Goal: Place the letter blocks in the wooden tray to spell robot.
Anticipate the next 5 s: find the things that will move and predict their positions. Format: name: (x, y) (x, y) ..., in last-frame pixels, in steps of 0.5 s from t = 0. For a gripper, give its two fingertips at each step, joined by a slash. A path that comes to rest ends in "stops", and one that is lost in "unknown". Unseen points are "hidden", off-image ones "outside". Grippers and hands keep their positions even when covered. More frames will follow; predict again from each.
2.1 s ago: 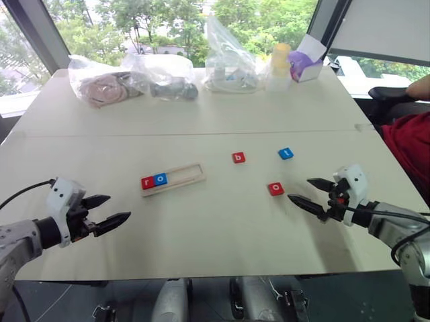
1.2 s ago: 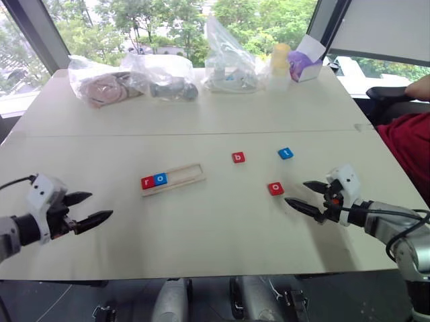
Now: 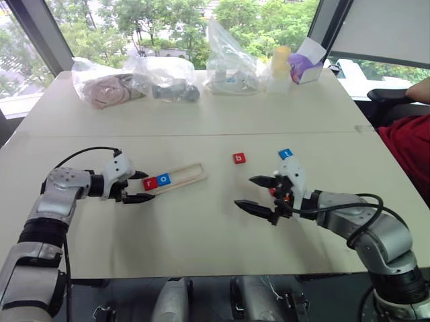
wooden tray: (175, 180) (199, 196) (201, 198) stops
red letter r block: (150, 183) (173, 193) (177, 195) stops
blue letter o block: (163, 180) (187, 193) (190, 195) stops
red letter b block: (239, 158) (236, 158) (236, 158) (234, 157) (233, 156) (248, 152) (273, 179) (293, 201) stops
left gripper: (149, 176)/(156, 196) (175, 184)/(175, 208) (178, 185)/(179, 211) (168, 179)/(173, 205) (156, 168)/(167, 193) (155, 165)/(168, 191) (169, 168)/(177, 196) (179, 171)/(185, 201) (179, 174)/(183, 205) (179, 182)/(181, 215) (172, 186)/(174, 218)
right gripper: (249, 179)/(234, 201) (288, 174)/(267, 189) (285, 171)/(264, 185) (270, 160)/(251, 171) (253, 156)/(238, 165) (254, 149)/(242, 156) (280, 176)/(266, 181) (302, 197)/(282, 200) (306, 194)/(278, 204) (304, 193)/(288, 214) (295, 196)/(286, 214)

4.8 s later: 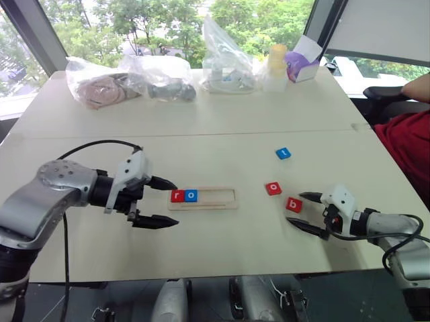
red letter b block: (294, 205) (280, 202) (234, 194) (204, 192) (205, 193) (205, 194) (202, 195) stops
red letter o block: (273, 188) (272, 188) (271, 187) (270, 187) (272, 188) (275, 189) (274, 190) (279, 195) (283, 201) stops
left gripper: (178, 188)/(179, 222) (163, 184)/(166, 214) (149, 187)/(156, 216) (144, 189)/(153, 217) (154, 182)/(163, 211) (163, 176)/(173, 205) (170, 165)/(181, 193) (173, 166)/(184, 193) (176, 167)/(186, 194) (178, 169)/(186, 196) (176, 175)/(179, 206)
right gripper: (298, 195)/(286, 218) (282, 196)/(277, 208) (235, 188)/(232, 201) (209, 181)/(207, 195) (230, 165)/(221, 180) (251, 149)/(235, 164) (283, 151)/(259, 165) (287, 171)/(267, 181) (292, 190)/(274, 196) (296, 193)/(274, 201) (295, 165)/(274, 186)

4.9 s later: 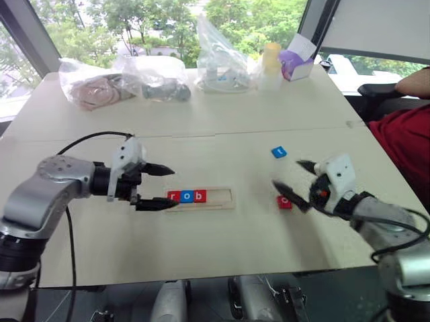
red letter o block: (284, 202) (284, 201) (280, 196) (226, 189) (214, 190) (215, 193) stops
left gripper: (175, 172)/(179, 203) (178, 185)/(179, 219) (161, 184)/(166, 216) (148, 186)/(155, 215) (147, 185)/(155, 215) (149, 184)/(158, 213) (152, 183)/(161, 212) (155, 182)/(163, 211) (170, 164)/(180, 192) (186, 151)/(198, 177) (191, 154)/(202, 180)
right gripper: (296, 162)/(272, 181) (288, 180)/(282, 207) (277, 188)/(274, 205) (221, 183)/(219, 197) (208, 180)/(207, 198) (210, 178)/(208, 202) (213, 177)/(211, 205) (215, 173)/(211, 202) (257, 150)/(239, 169) (284, 140)/(262, 150) (285, 146)/(271, 154)

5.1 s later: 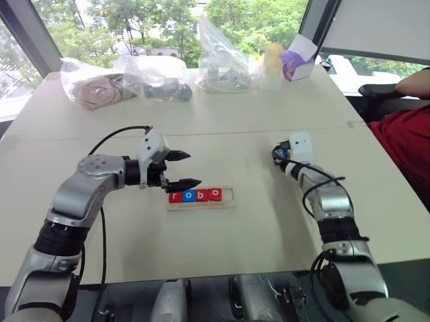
blue letter t block: (281, 153) (277, 193) (280, 196) (278, 195) (268, 194) (233, 188) (226, 191) (223, 192) stops
left gripper: (191, 156)/(202, 181) (200, 175)/(208, 205) (185, 187)/(188, 220) (179, 179)/(184, 211) (173, 178)/(179, 209) (160, 181)/(166, 210) (161, 181)/(169, 211) (161, 180)/(169, 209) stops
right gripper: (286, 148)/(273, 155) (286, 191)/(267, 195) (280, 167)/(262, 188) (283, 181)/(276, 204) (266, 188)/(263, 202) (232, 182)/(229, 196) (224, 184)/(223, 199) (219, 179)/(217, 205) (220, 179)/(218, 209) (220, 185)/(217, 215) (218, 185)/(216, 215)

